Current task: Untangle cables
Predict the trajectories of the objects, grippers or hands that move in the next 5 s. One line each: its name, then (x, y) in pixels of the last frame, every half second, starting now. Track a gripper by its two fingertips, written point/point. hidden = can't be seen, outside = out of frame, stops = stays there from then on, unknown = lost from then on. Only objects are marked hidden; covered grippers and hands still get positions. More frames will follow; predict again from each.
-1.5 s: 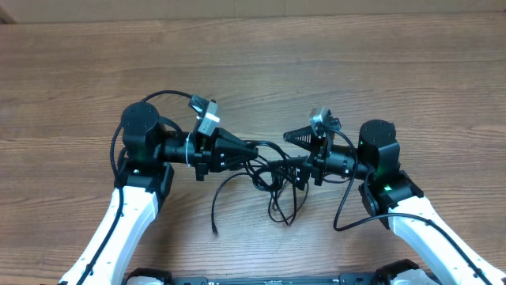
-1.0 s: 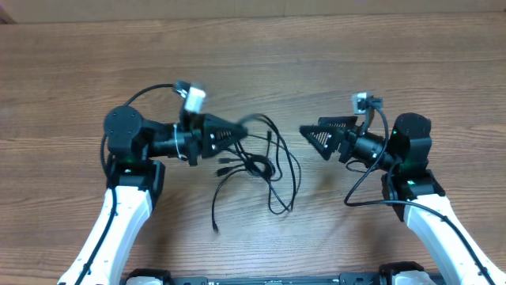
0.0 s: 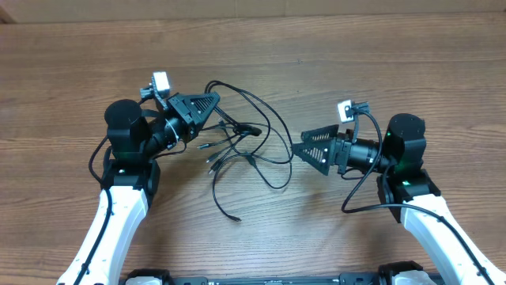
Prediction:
tangled black cable bundle: (244, 141) (242, 146) (241, 151) (240, 157) (241, 159) (242, 161) (243, 162) (243, 162) (244, 163) (246, 164) (249, 165)
robot's left gripper: (217, 96)/(217, 96) (215, 104)/(215, 104) (215, 116)/(215, 116) (216, 128)/(216, 128) (220, 135)/(220, 135) (222, 139)/(222, 139) stops
robot's right gripper: (293, 149)/(301, 135) (272, 154)/(285, 140) (260, 161)/(273, 143) (253, 165)/(266, 146) (248, 172)/(262, 150) (249, 170)/(264, 149) (249, 169)/(265, 147) (249, 168)/(266, 146) (254, 168)/(269, 143) (263, 175)/(273, 152) (264, 167)/(267, 162)

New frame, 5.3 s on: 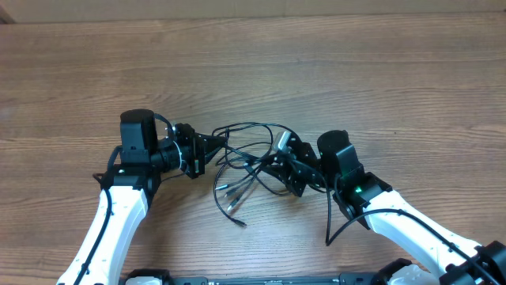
robot's left gripper: (225, 140)/(225, 140) (225, 140)/(225, 140) (219, 153)/(225, 120) (225, 107)/(237, 113) (251, 120)/(256, 141) (257, 137)/(257, 155) (256, 140)/(257, 148) (250, 138)/(251, 142) (239, 125)/(245, 152) (251, 132)/(255, 161) (254, 141)/(256, 154)
robot's right gripper: (263, 168)/(267, 159) (264, 162)/(264, 162) (266, 164)/(266, 163) (277, 164)/(277, 164) (278, 153)/(278, 153) (269, 157)/(269, 157) stops

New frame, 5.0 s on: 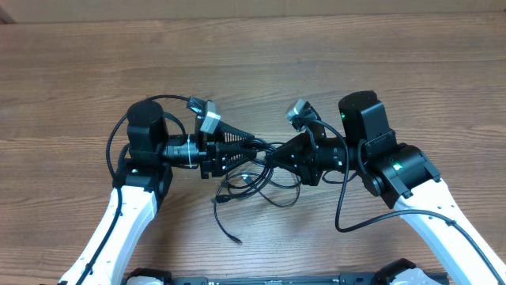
tangled black cable bundle: (255, 173) (254, 177) (257, 175) (258, 168) (258, 162) (254, 160) (255, 165) (261, 169) stops
robot's left gripper: (254, 141)/(256, 154) (256, 146)/(256, 147) (257, 138)/(258, 138) (257, 131)/(257, 131) (248, 118)/(248, 118) (241, 119)/(241, 119) (248, 131)/(248, 131) (258, 136)/(258, 136) (259, 134)/(259, 134) (259, 134)/(259, 134) (250, 126)/(250, 125)
robot's right gripper: (269, 157)/(269, 157) (270, 156)/(270, 156) (276, 151)/(276, 151) (278, 147)/(278, 147) (277, 149)/(277, 149) (273, 156)/(283, 146) (272, 157)/(284, 144) (275, 153)/(281, 146) (275, 152)/(280, 146) (278, 149)/(278, 149) (279, 148)/(279, 148)

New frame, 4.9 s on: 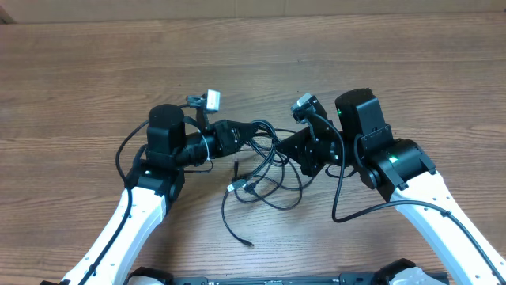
robot's left gripper: (253, 127)/(253, 127) (244, 125)/(244, 125) (241, 123)/(242, 123) (255, 133)/(255, 133) (259, 137)/(259, 137) (259, 137)/(259, 137) (255, 132)/(255, 132) (247, 128)/(247, 128) (250, 130)/(250, 130) (260, 137)/(260, 137) (261, 137)/(261, 137)
robot's right gripper: (279, 148)/(279, 148) (279, 148)/(279, 148) (271, 158)/(286, 142) (271, 160)/(283, 131) (274, 150)/(277, 141) (275, 144)/(275, 144) (273, 148)/(273, 148) (268, 156)/(268, 156) (266, 166)/(268, 151) (272, 159)/(277, 137) (276, 145)/(276, 145)

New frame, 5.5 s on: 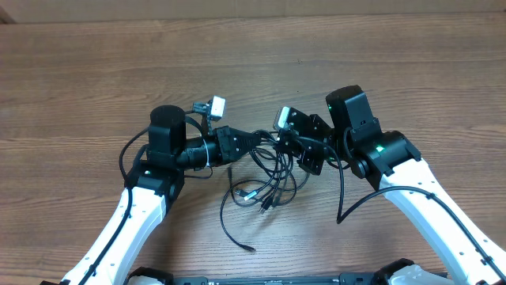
tangled black cable bundle: (270, 173) (266, 171) (262, 169) (265, 170) (267, 172) (270, 173) (270, 173) (264, 169) (259, 167) stops
robot's left gripper: (257, 139)/(258, 139) (243, 139)/(243, 139) (241, 136)/(241, 136) (254, 139)/(254, 139) (258, 143)/(258, 143) (259, 144)/(259, 144) (259, 144)/(259, 144) (252, 137)/(253, 137) (244, 130)/(244, 130) (245, 130)/(245, 130) (258, 127)/(258, 128)
robot's right gripper: (276, 147)/(277, 147) (273, 151)/(273, 151) (270, 160)/(272, 148) (270, 163)/(274, 144) (276, 151)/(281, 133) (277, 142)/(278, 138) (277, 140)/(277, 140) (273, 145)/(273, 145) (272, 157)/(272, 157) (270, 171)/(273, 154) (269, 176)/(277, 136)

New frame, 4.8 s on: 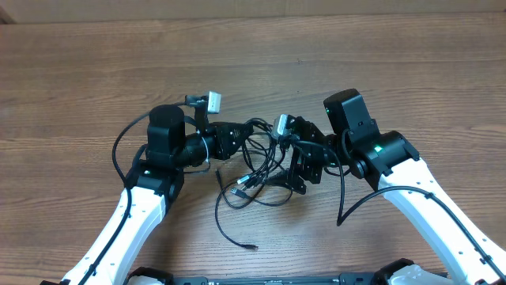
tangled black cable bundle: (256, 165) (263, 167) (269, 169) (270, 169) (271, 167) (277, 162) (286, 150) (294, 145) (297, 141) stops
robot's left gripper: (251, 128)/(252, 128) (263, 135)/(263, 135) (268, 148)/(268, 149) (268, 153)/(268, 153) (267, 153)/(267, 153) (268, 138)/(268, 170) (267, 134)/(268, 175) (259, 123)/(271, 153) (274, 130)/(290, 154) (290, 130)/(316, 154) (272, 116)/(307, 131)
robot's right gripper: (269, 180)/(276, 140) (269, 167)/(280, 125) (274, 153)/(284, 117) (275, 148)/(280, 128) (275, 144)/(275, 144) (278, 137)/(278, 137) (302, 108)/(302, 108) (319, 97)/(319, 97) (317, 97)/(317, 97) (311, 95)/(311, 95) (307, 96)/(307, 96)

